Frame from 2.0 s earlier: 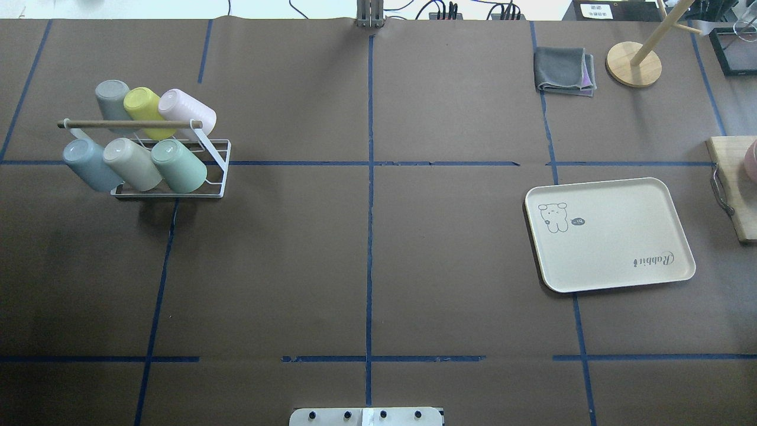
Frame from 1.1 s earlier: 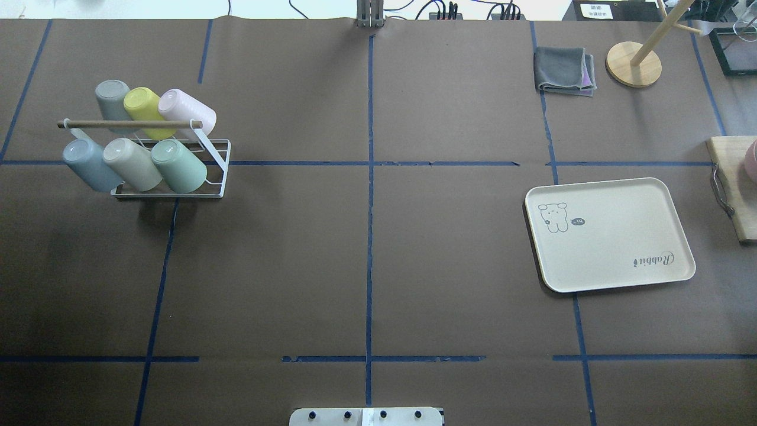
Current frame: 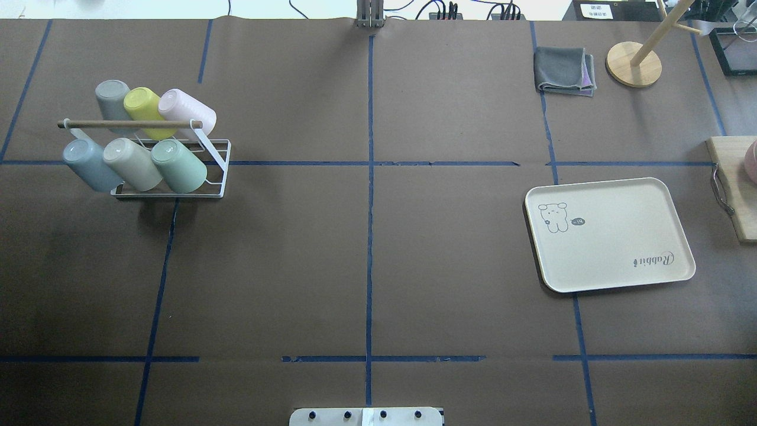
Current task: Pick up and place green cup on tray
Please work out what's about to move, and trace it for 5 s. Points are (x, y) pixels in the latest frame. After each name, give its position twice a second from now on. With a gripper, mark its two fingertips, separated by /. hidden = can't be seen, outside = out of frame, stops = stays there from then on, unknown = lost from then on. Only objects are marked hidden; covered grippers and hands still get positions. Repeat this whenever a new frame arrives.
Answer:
cream rabbit tray: (609, 234) (609, 234) (609, 234) (609, 234) (609, 234) (609, 234) (609, 234) (610, 231) (610, 228) (607, 217) (595, 191)
robot's right gripper: outside outside (703, 190)/(746, 196) (675, 213)/(717, 217) (667, 224)/(706, 226) (663, 227)/(699, 228) (668, 229)/(690, 230) (673, 230)/(686, 230) (681, 230)/(683, 230) (685, 223)/(688, 223) (699, 203)/(701, 203)

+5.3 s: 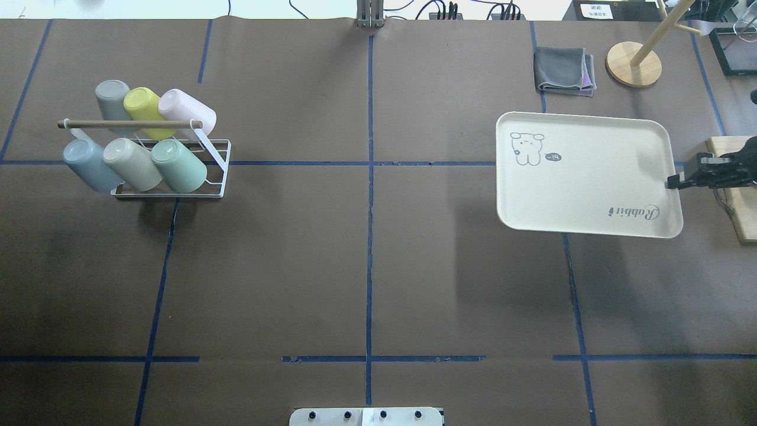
cream rabbit tray: (588, 174) (476, 177) (387, 202) (364, 220) (364, 228) stops
robot's left gripper: outside outside outside outside outside outside outside outside (0, 94)/(38, 151) (74, 116)/(86, 178) (134, 140)/(113, 193)
robot's right gripper: (668, 184)/(670, 185) (556, 183)/(558, 184) (458, 213)/(460, 213) (441, 224)/(443, 224) (436, 225)/(450, 227) (444, 196)/(482, 204) (490, 163)/(536, 172) (553, 155)/(602, 156) (622, 153)/(673, 149) (674, 166)/(726, 161) (687, 175)/(738, 172)

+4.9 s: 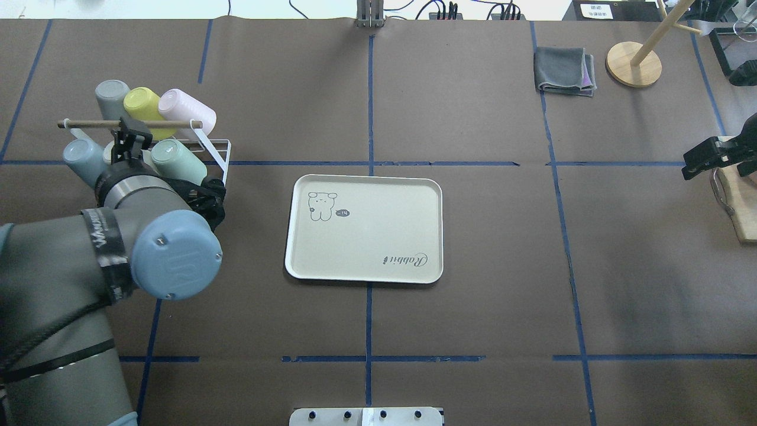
robot's left gripper: (120, 134)/(104, 190) (161, 147)/(124, 189) (174, 149)/(133, 187) (189, 158)/(147, 189) (203, 159)/(162, 187) (203, 153)/(162, 179) (198, 144)/(157, 169) (195, 144)/(154, 169) (193, 145)/(157, 167) (187, 145)/(158, 162) (184, 140)/(154, 157)

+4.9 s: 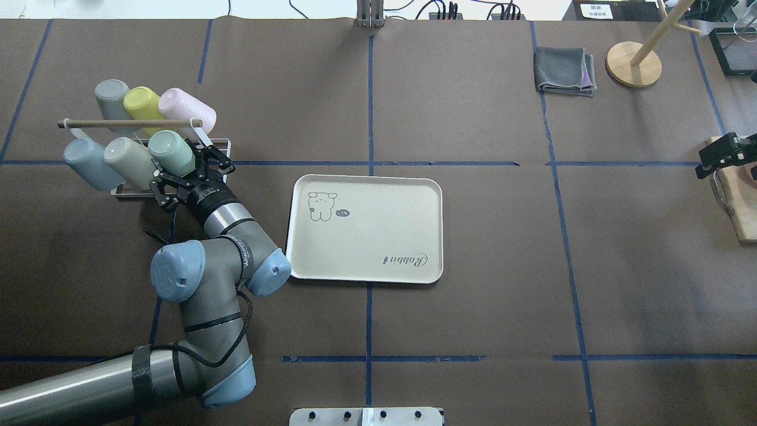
green cup: (174, 156) (169, 153) (166, 151) (159, 143) (150, 130) (128, 101) (131, 105) (145, 125) (169, 154) (216, 170) (249, 176)
robot's left gripper: (185, 141)/(156, 158) (178, 137)/(148, 155) (179, 136)/(149, 154) (174, 130)/(143, 149) (168, 119)/(136, 139) (151, 88)/(117, 111) (140, 66)/(111, 97) (159, 100)/(148, 139) (180, 134)/(185, 174) (218, 157)/(236, 193) (250, 165)/(277, 195)

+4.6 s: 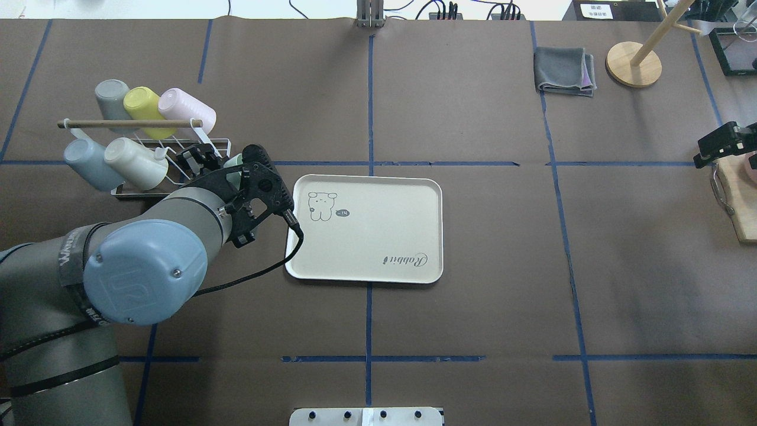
green cup: (227, 173) (256, 177) (286, 182) (315, 187) (330, 188) (344, 190) (357, 191) (361, 191) (361, 191) (359, 192) (358, 196)
robot's left gripper: (225, 161)/(246, 196) (259, 165)/(288, 193) (300, 163)/(330, 185) (313, 173)/(339, 192) (336, 178)/(361, 198) (341, 182)/(364, 200) (353, 181)/(376, 199) (355, 180)/(379, 198) stops

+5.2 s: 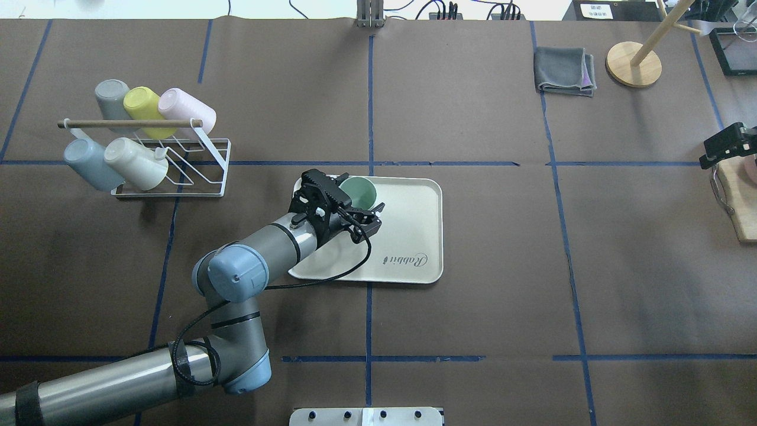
robot's left gripper: (349, 177)/(382, 205) (354, 174)/(387, 202) (364, 159)/(400, 189) (340, 117)/(378, 150) (247, 74)/(288, 104) (62, 47)/(109, 66) outside outside outside outside outside
robot's right gripper: (703, 165)/(755, 166) (704, 166)/(755, 167) (704, 166)/(755, 167) (703, 165)/(755, 166) (703, 163)/(755, 163) (707, 158)/outside (711, 154)/outside (719, 150)/outside (751, 144)/outside outside outside

